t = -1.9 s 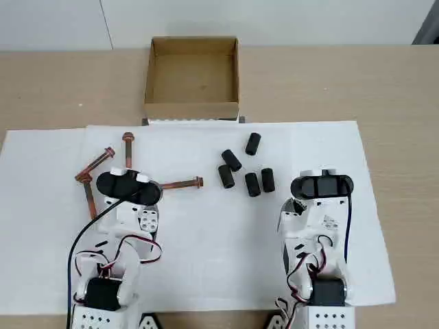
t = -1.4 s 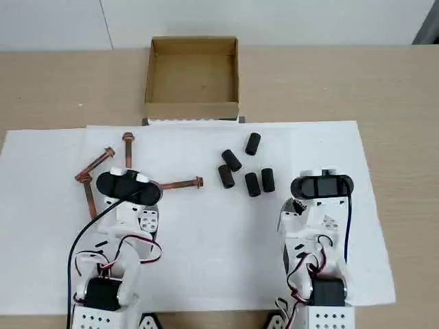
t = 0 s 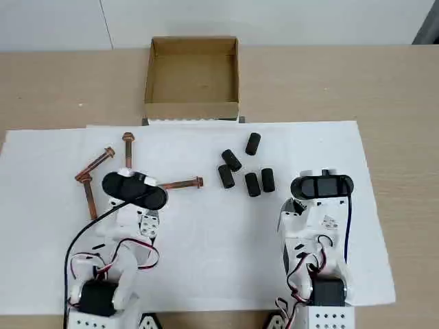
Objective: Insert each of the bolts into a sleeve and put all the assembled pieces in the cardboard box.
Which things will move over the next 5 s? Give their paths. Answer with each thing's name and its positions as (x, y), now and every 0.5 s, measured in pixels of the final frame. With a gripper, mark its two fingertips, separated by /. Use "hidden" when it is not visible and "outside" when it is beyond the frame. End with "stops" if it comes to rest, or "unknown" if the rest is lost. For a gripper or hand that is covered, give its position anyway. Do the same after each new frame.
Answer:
left gripper: (146, 193)/(152, 194) (119, 181)/(140, 184) (91, 169)/(128, 175) (83, 168)/(116, 176) (75, 167)/(105, 176) (76, 165)/(104, 175) (90, 162)/(119, 169) (96, 160)/(126, 167) (96, 160)/(126, 167) (96, 160)/(126, 167) (106, 157)/(134, 165)
right gripper: (292, 197)/(299, 197) (292, 197)/(299, 197) (292, 197)/(299, 197) (290, 189)/(299, 189) (287, 181)/(300, 181) (281, 177)/(296, 176) (267, 179)/(288, 178) (260, 179)/(283, 177) (260, 179)/(280, 177) (261, 179)/(277, 177) (269, 178)/(282, 176)

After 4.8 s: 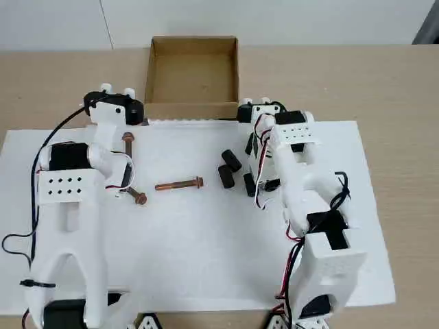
black sleeve: (269, 179) (286, 175) (303, 172) (306, 172) (307, 173) (307, 178) (310, 175) (316, 171) (322, 178) (323, 188) hidden
copper-coloured bolt: (180, 184) (180, 184) (180, 184) (180, 184) (180, 184) (180, 185) (180, 184) (180, 183) hidden (165, 158) (157, 175)
left gripper: (96, 160)/(126, 167) (121, 152)/(146, 164) (145, 143)/(165, 161) (166, 151)/(181, 172) (185, 164)/(197, 186) (189, 170)/(197, 188) (190, 175)/(195, 187) (187, 167)/(191, 175) (178, 147)/(184, 153) (164, 150)/(174, 151) (150, 167)/(160, 164)
right gripper: (262, 180)/(276, 178) (279, 176)/(293, 175) (296, 171)/(309, 172) (300, 172)/(313, 172) (300, 173)/(313, 173) (300, 178)/(313, 178) (304, 174)/(317, 175) (309, 173)/(324, 173) (313, 179)/(330, 180) (301, 193)/(319, 193) (272, 205)/(287, 201)

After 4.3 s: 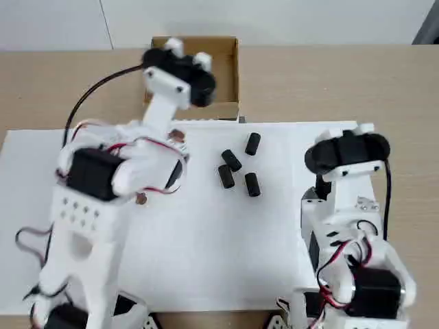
black sleeve: (323, 188) hidden hidden hidden (210, 218) (210, 219) (211, 219) (211, 220) (211, 221) (211, 219) hidden
copper-coloured bolt: (169, 151) (160, 168) (152, 185) (157, 192) (174, 188) (187, 195) (196, 197) (203, 208) (210, 220) (214, 224) hidden
left gripper: (169, 143)/(179, 146) (155, 160)/(165, 159) (141, 178)/(152, 172) (143, 185)/(154, 177) (160, 182)/(171, 173) (173, 186)/(183, 179) (183, 188)/(193, 182) (186, 193)/(201, 193) (188, 199)/(208, 204) (178, 195)/(211, 207) (155, 182)/(181, 187)
right gripper: (313, 188)/(331, 190) (283, 200)/(300, 198) (254, 212)/(268, 206) (227, 220)/(240, 211) (204, 223)/(216, 213) (204, 223)/(216, 214) (204, 224)/(217, 215) (204, 225)/(217, 215) (204, 225)/(217, 216) (204, 224)/(217, 215) (221, 217)/(234, 208)

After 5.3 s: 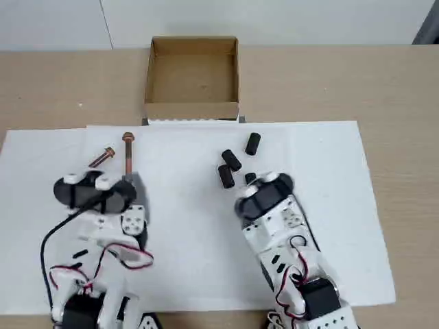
black sleeve: hidden (256, 155) (238, 118) hidden hidden hidden hidden (222, 79) stops
left gripper: (126, 173)/(136, 171) (127, 184)/(136, 184) (128, 188)/(135, 188) stops
right gripper: (245, 209)/(259, 202) (245, 171)/(262, 165) (230, 119)/(245, 114) (215, 81)/(228, 76) (214, 85)/(230, 80) (218, 107)/(237, 101) (222, 128)/(245, 123) (232, 164)/(258, 160) (235, 178)/(260, 175) (241, 184)/(258, 181) (244, 183)/(258, 181)

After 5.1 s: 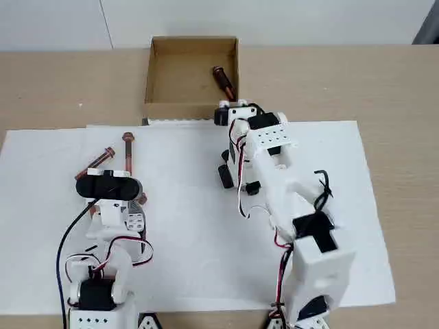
black sleeve: (251, 183) (274, 170) (285, 176) (295, 181) (300, 183) (300, 183) (300, 183) (300, 183) (300, 183) hidden (307, 193)
copper-coloured bolt: (128, 154) (128, 154) (128, 154) (128, 154) (128, 154) (128, 154) (128, 154) (131, 154) (129, 142) (143, 123) (167, 119)
left gripper: (128, 188)/(135, 188) (122, 186)/(130, 186) (117, 164)/(132, 164) (111, 142)/(134, 142) (111, 137)/(137, 137) (113, 140)/(139, 140) (113, 144)/(137, 144) (123, 146)/(138, 146) (125, 134)/(134, 134) (139, 114)/(149, 116) (165, 108)/(175, 110)
right gripper: (244, 183)/(258, 180) (267, 171)/(281, 169) (278, 175)/(292, 175) (289, 180)/(303, 181) (293, 181)/(308, 183) (294, 181)/(308, 183) (294, 181)/(308, 183) (294, 181)/(308, 183) (294, 181)/(308, 183) (296, 178)/(311, 179) (298, 185)/(314, 186)

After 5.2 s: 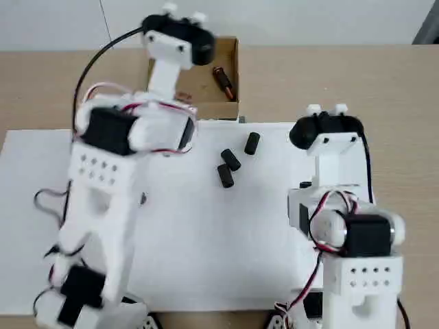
black sleeve: (307, 193) (305, 194) (283, 203) (249, 216) (217, 216) (216, 215) (216, 215) (216, 215) (217, 216) (219, 214) (220, 213)
copper-coloured bolt: (176, 121) (170, 149) (166, 169) (167, 186) (181, 186) (187, 185) (189, 180) (204, 195) (214, 211) (220, 218) (223, 217)
left gripper: (174, 108)/(185, 111) (166, 140)/(178, 142) (159, 159)/(173, 159) (158, 175)/(171, 172) (171, 181)/(185, 176) (176, 180)/(189, 175) (180, 175)/(193, 169) (194, 190)/(207, 185) (199, 200)/(214, 200) (197, 193)/(219, 206) (193, 183)/(222, 204)
right gripper: (298, 192)/(315, 193) (295, 194)/(313, 194) (273, 205)/(291, 202) (239, 218)/(256, 212) (206, 217)/(223, 210) (205, 217)/(222, 210) (205, 217)/(222, 210) (206, 219)/(223, 210) (207, 220)/(223, 211) (209, 219)/(225, 210) (211, 217)/(226, 208)

